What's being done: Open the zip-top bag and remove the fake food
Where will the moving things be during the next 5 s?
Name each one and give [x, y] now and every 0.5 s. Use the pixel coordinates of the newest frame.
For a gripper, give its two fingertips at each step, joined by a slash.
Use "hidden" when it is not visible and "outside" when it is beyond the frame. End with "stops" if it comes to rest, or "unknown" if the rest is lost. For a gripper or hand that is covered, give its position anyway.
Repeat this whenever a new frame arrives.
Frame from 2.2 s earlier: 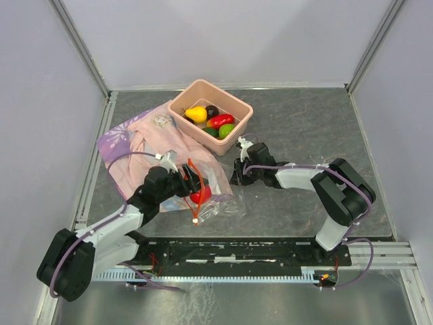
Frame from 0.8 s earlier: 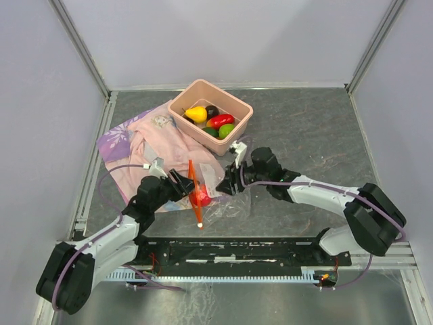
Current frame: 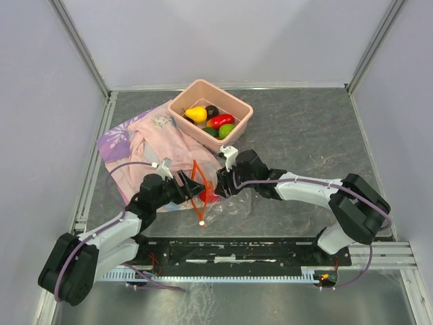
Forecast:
clear zip-top bag with orange zipper: [222, 192] [221, 191] [222, 191] [221, 190] [226, 188] [234, 186] stops
red fake apple: [208, 192] [204, 191] [206, 191] [204, 190] [203, 187] [198, 185] [201, 172] [206, 151] [204, 132] [207, 116] [210, 115]
robot's left gripper: [195, 192]/[205, 187] [194, 192]/[205, 185] [197, 193]/[210, 185] [197, 193]/[212, 185] [195, 190]/[209, 184] [190, 188]/[204, 183] [194, 175]/[207, 170] [200, 153]/[213, 148] [197, 134]/[211, 129] [200, 117]/[214, 111] [196, 114]/[214, 108]
robot's right gripper: [216, 191]/[223, 185] [216, 189]/[222, 185] [218, 189]/[221, 187] [218, 190]/[220, 188] [226, 185]/[229, 184] [235, 186]/[238, 185] [236, 181]/[241, 178] [241, 183]/[246, 179] [243, 182]/[249, 178] [245, 184]/[251, 180] [246, 184]/[252, 180]

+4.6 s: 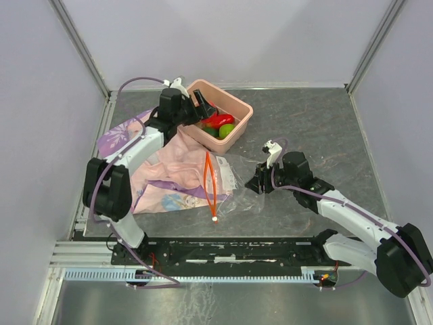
robot's left gripper: [200, 116]/[215, 110] [195, 111]/[213, 105] [184, 106]/[203, 100] [179, 122]/[196, 119] [181, 157]/[193, 156] [189, 181]/[197, 178] [203, 193]/[212, 192] [201, 182]/[213, 181] [195, 160]/[209, 163] [189, 147]/[207, 151] [177, 124]/[195, 125]
robot's right gripper: [246, 184]/[252, 180] [246, 184]/[252, 180] [247, 185]/[254, 180] [251, 183]/[263, 176] [256, 183]/[272, 178] [257, 186]/[272, 185] [255, 182]/[269, 182] [254, 183]/[269, 180] [253, 175]/[267, 168] [255, 160]/[271, 151] [255, 125]/[275, 120]

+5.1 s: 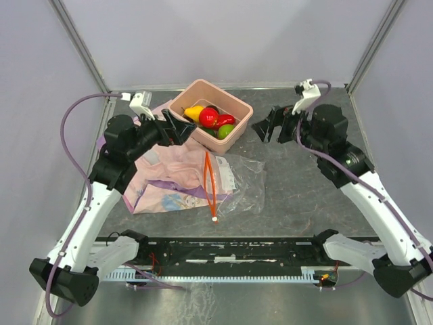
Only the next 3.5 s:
robot's left gripper: [177, 124]/[195, 125] [166, 105]/[186, 109] [171, 110]/[190, 112] [173, 112]/[191, 115] stops
robot's right gripper: [254, 123]/[275, 118] [258, 105]/[281, 103] [266, 105]/[290, 106] [267, 109]/[292, 108] [269, 111]/[294, 110] [269, 113]/[294, 112] [272, 113]/[298, 112] [273, 114]/[298, 113]

